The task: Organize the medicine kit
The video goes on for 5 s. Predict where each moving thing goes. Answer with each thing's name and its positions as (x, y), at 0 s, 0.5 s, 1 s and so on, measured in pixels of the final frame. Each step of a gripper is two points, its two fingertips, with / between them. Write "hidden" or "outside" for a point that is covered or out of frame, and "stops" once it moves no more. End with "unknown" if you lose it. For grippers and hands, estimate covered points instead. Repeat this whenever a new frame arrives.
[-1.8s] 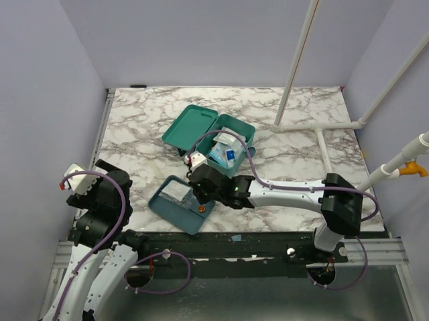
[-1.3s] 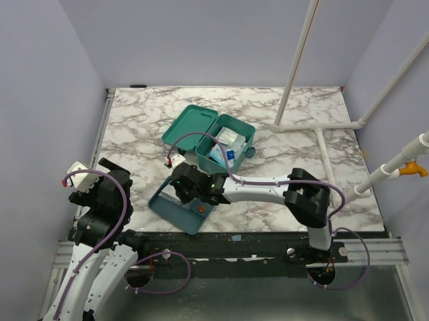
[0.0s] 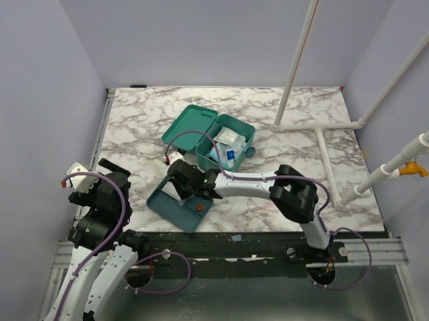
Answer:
robot's right gripper: (179, 190)/(179, 190) (185, 185)/(185, 185) (183, 187)/(183, 187) (180, 183)/(180, 183) (178, 196)/(178, 196) (174, 192)/(174, 192) (169, 190)/(169, 190) (171, 190)/(171, 190) (174, 170)/(180, 166) (183, 173)/(188, 169) (186, 170)/(190, 167)

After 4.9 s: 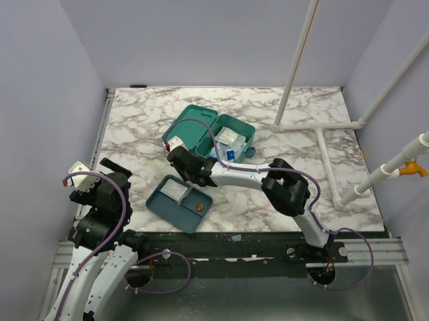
black-handled scissors: hidden hidden hidden hidden (224, 191) (231, 200) (236, 210) (240, 220) stops
robot's left gripper: (93, 185)/(112, 164) (93, 185)/(113, 164) (94, 185)/(114, 164) (94, 185)/(114, 164) (101, 180)/(123, 162) (132, 166)/(158, 162) (161, 167)/(182, 172) (180, 184)/(195, 191) (183, 189)/(197, 197) stops
robot's right gripper: (184, 170)/(188, 167) (189, 170)/(192, 167) (191, 174)/(195, 171) (199, 179)/(203, 177) (216, 189)/(219, 187) (231, 202)/(235, 201) (227, 216)/(230, 215) (232, 224)/(238, 221) (241, 230)/(250, 229) (239, 236)/(247, 237) (236, 232)/(243, 234)

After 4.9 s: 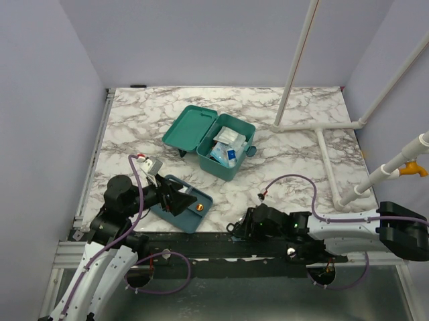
black-handled scissors: (241, 220) (241, 220) (240, 216) (239, 212) (234, 213) (224, 222) (213, 231) (209, 238) (214, 240) (216, 241) (217, 241)
robot's left gripper: (183, 186)/(197, 197) (184, 186)/(197, 197) (184, 186)/(198, 197) (184, 186)/(198, 197) (182, 185)/(196, 194) (181, 179)/(196, 192) (191, 188)/(201, 204) (203, 207)/(206, 226) (204, 214)/(205, 233) (206, 224)/(205, 234) (207, 229)/(207, 230)
robot's right gripper: (236, 233)/(244, 235) (238, 232)/(243, 234) (239, 232)/(241, 233) (240, 224)/(240, 224) (238, 217)/(238, 217) (228, 222)/(228, 222) (220, 235)/(220, 235) (222, 239)/(222, 239) (228, 242)/(228, 242) stops

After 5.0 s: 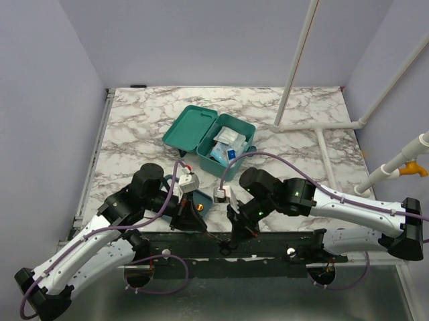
black-handled scissors: (217, 241) (216, 211) (214, 181) (215, 157) (219, 144) (224, 131) (226, 126) (225, 133) (225, 140) (227, 144) (227, 144)
robot's left gripper: (207, 229)/(207, 229) (210, 220)/(210, 220) (202, 182)/(202, 182) (198, 148)/(199, 148) (205, 129)/(206, 129) (219, 120)/(219, 120) (217, 125)/(218, 125) (218, 133)/(218, 132) (215, 142)/(222, 135) (200, 135)/(209, 129) (184, 139)/(201, 136)
robot's right gripper: (232, 243)/(232, 243) (231, 227)/(235, 212) (226, 185)/(241, 174) (222, 162)/(240, 156) (233, 161)/(251, 155) (247, 163)/(265, 157) (249, 166)/(267, 160) (249, 168)/(268, 162) (248, 170)/(267, 163) (241, 168)/(261, 161) (227, 167)/(247, 159)

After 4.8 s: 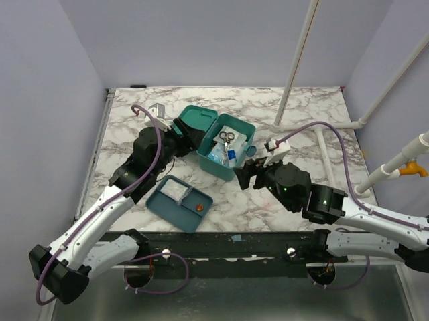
blue divided tray: (180, 204) (180, 204) (180, 204) (180, 204) (180, 204) (179, 204) (178, 203) (178, 203) (175, 194) (180, 178) (198, 157)
white gauze packet: (175, 191) (175, 191) (175, 191) (175, 191) (175, 191) hidden hidden hidden hidden (173, 167) hidden
robot's left gripper: (189, 136)/(203, 131) (175, 145)/(197, 147) (152, 160)/(177, 163) (142, 169)/(168, 171) (138, 172)/(163, 174) (138, 171)/(164, 174) (139, 171)/(165, 174) (140, 171)/(165, 174) (120, 174)/(146, 172) (114, 175)/(140, 171) (114, 175)/(140, 171)
robot's right gripper: (235, 167)/(255, 159) (215, 177)/(231, 166) (196, 201)/(206, 189) (183, 207)/(192, 196) (176, 205)/(186, 195) (176, 210)/(184, 201) (177, 207)/(181, 203) (180, 204)/(180, 204) (175, 196)/(175, 196) (181, 176)/(181, 176) (200, 136)/(200, 136)

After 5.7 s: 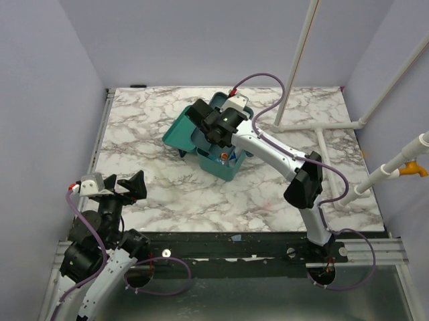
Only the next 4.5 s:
blue divided tray: (222, 127) (224, 133) (226, 138) (226, 141) stops
small round orange tin: (224, 156) (226, 160) (229, 163) stops
robot's left gripper: (114, 175)/(140, 171) (114, 175)/(140, 170) (114, 175)/(140, 170) (114, 175)/(140, 170) (114, 175)/(140, 170) (114, 175)/(140, 170) (117, 174)/(143, 170) (136, 172)/(161, 170) (156, 175)/(174, 173) (181, 176)/(181, 176)
robot's right gripper: (221, 129)/(221, 129) (224, 133)/(224, 133) (228, 139)/(228, 139) (227, 142)/(227, 142) (226, 143)/(226, 143) (222, 142)/(227, 144) (218, 138)/(228, 142) (221, 126)/(234, 127) (243, 108)/(243, 108) (244, 108)/(244, 108)

